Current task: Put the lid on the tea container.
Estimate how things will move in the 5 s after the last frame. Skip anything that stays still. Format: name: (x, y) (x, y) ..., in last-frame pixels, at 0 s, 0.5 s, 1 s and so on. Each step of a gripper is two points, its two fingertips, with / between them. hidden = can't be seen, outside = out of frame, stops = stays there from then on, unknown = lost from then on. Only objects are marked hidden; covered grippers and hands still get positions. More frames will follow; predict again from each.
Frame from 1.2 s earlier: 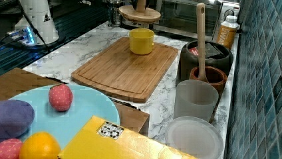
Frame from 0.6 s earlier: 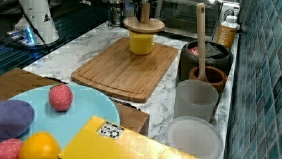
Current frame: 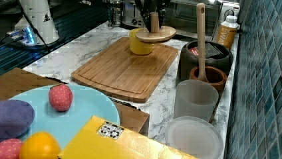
round wooden lid with knob: (156, 32) (165, 23) (174, 13) (183, 3) (192, 13) (200, 27) (208, 41) (208, 43) (208, 46) stops
black robot gripper: (149, 31)/(160, 29) outside outside outside outside outside (203, 35)/(215, 34) (197, 33)/(219, 32) (191, 30)/(224, 29) (192, 29)/(224, 28) (193, 28)/(225, 27)

